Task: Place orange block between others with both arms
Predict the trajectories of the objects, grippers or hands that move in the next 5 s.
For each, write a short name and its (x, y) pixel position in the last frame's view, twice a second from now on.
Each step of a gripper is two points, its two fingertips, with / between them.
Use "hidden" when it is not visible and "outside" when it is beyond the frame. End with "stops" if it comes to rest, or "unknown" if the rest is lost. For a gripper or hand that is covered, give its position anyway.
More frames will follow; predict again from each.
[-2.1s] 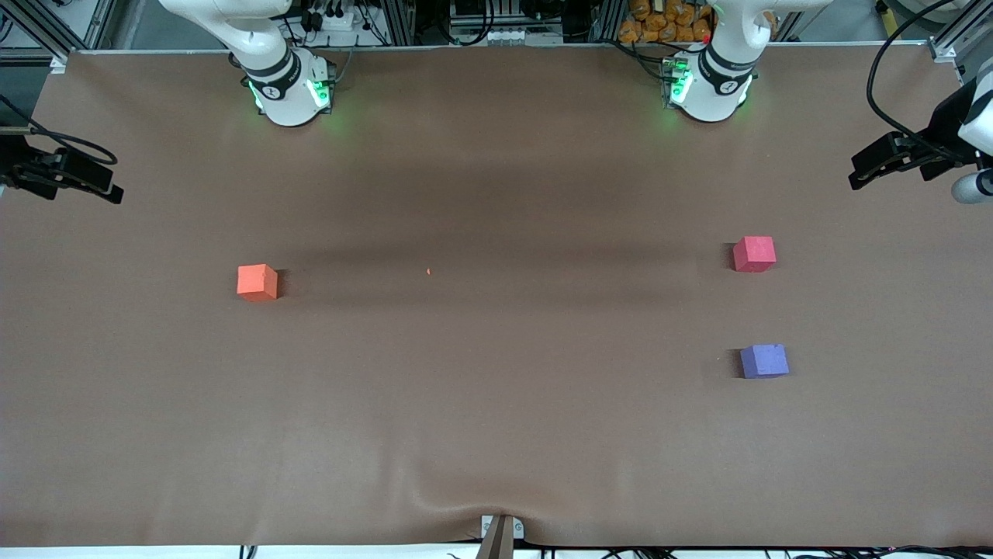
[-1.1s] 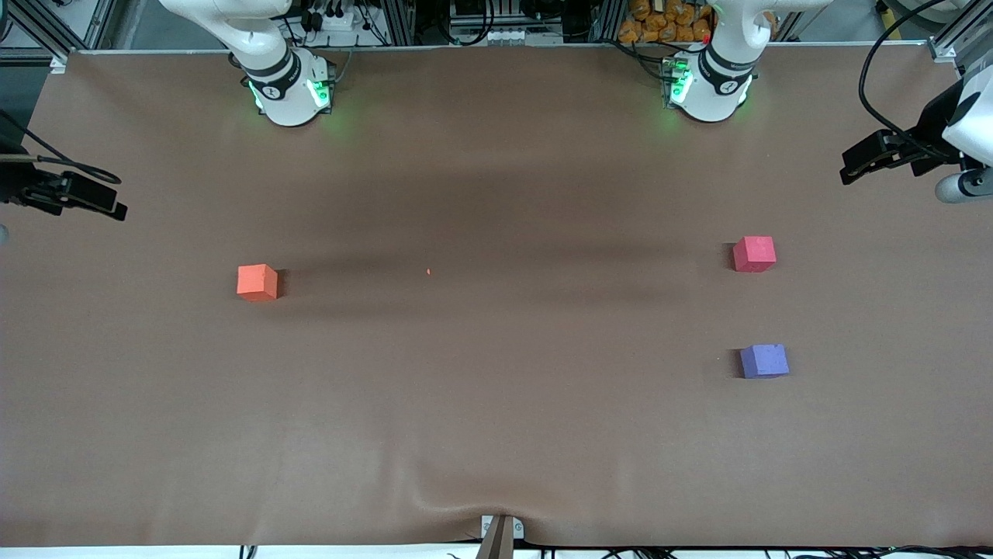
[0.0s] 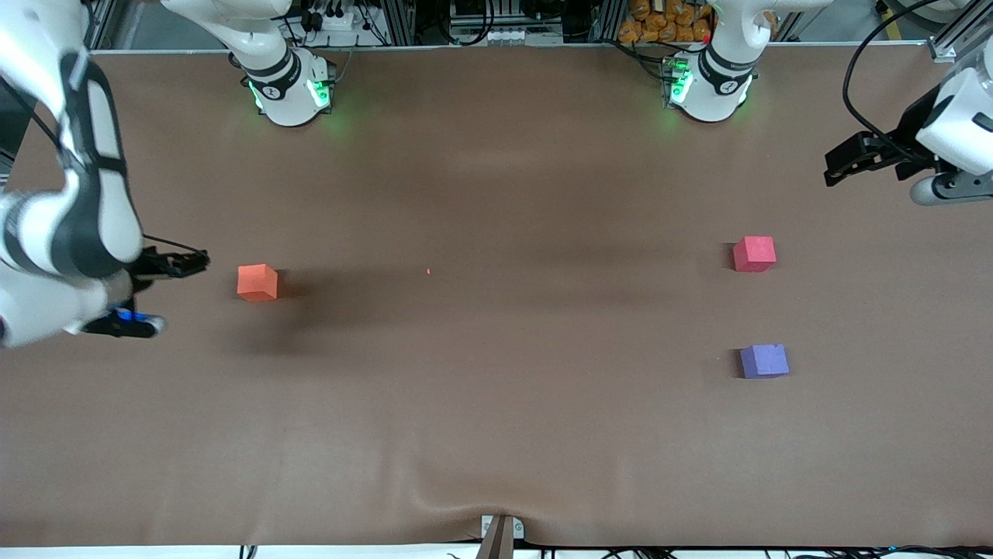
robot's left gripper: (830, 181)/(895, 174) (825, 183)/(890, 177) (823, 190)/(887, 184) (821, 195)/(885, 189) stops
robot's right gripper: (158, 250)/(205, 254) (202, 273)/(245, 274) (223, 287)/(266, 286) (232, 290)/(271, 283) (239, 292)/(278, 284) (222, 291)/(262, 284) (231, 288)/(270, 280) (237, 288)/(276, 280) (238, 287)/(277, 278) (249, 285)/(271, 279) (283, 292)/(306, 289)

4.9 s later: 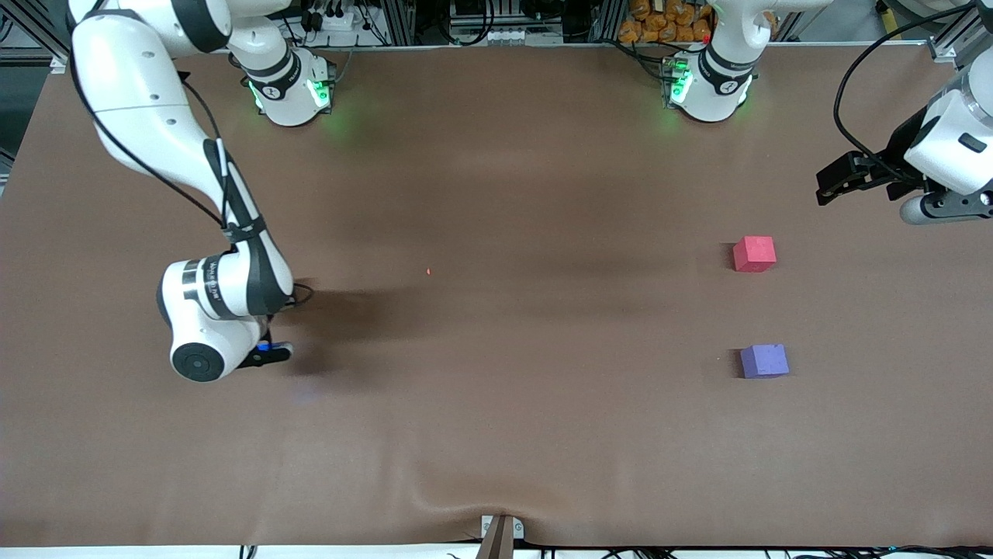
orange block: hidden (374, 278) (424, 281) (470, 285) (486, 287) stops
robot's left gripper: (822, 200)/(886, 194) (823, 202)/(888, 196) (820, 207)/(883, 202) (821, 209)/(884, 203) (823, 211)/(887, 205) (821, 212)/(884, 206) (716, 223)/(775, 225) (534, 239)/(581, 248) (471, 254)/(514, 260) (464, 271)/(505, 272) (463, 277)/(503, 278)
robot's right gripper: (262, 291)/(285, 287) (339, 282)/(363, 283) (418, 275)/(440, 279) (470, 276)/(492, 280) (473, 279)/(503, 282) (441, 282)/(483, 288) (360, 297)/(405, 292) (252, 298)/(295, 283) (155, 279)/(193, 258) (109, 240)/(161, 219) (55, 221)/(119, 204)

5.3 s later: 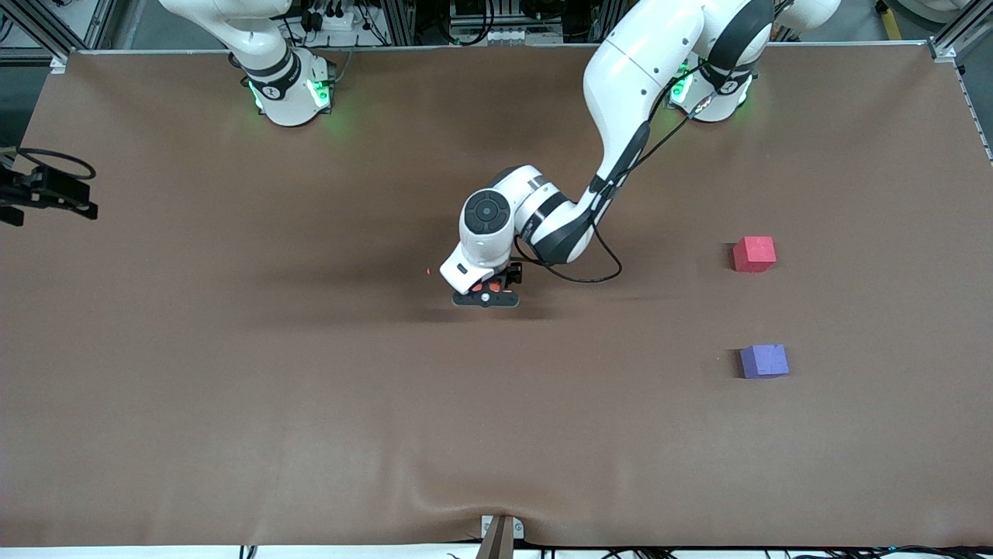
orange block: (486, 289) (493, 301) (600, 324) (694, 321) (788, 317) (776, 314) (762, 312) stops
robot's left gripper: (466, 281)/(503, 282) (479, 294)/(503, 294) (580, 315)/(607, 308) (705, 314)/(730, 306) (775, 310)/(799, 306) (756, 308)/(779, 307) (750, 305)/(773, 305) (746, 306)/(769, 307) (741, 309)/(778, 308) (763, 310)/(806, 308) (805, 274)/(859, 269)
robot's right gripper: (28, 220)/(96, 214) (35, 225)/(108, 215) (28, 209)/(101, 200) (21, 187)/(84, 181) (25, 184)/(87, 180) (13, 185)/(78, 185) (28, 190)/(93, 193) stops

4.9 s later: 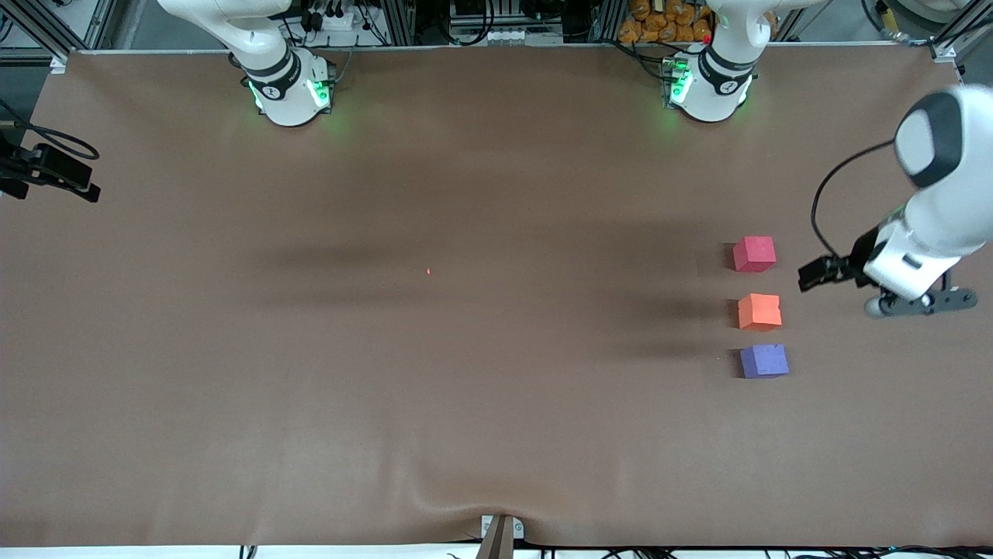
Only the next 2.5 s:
robot's left gripper: (802, 289)/(853, 284) (832, 231)/(895, 228) (830, 204)/(896, 203) (836, 191)/(903, 189) (835, 183)/(902, 181) (836, 183)/(902, 181)

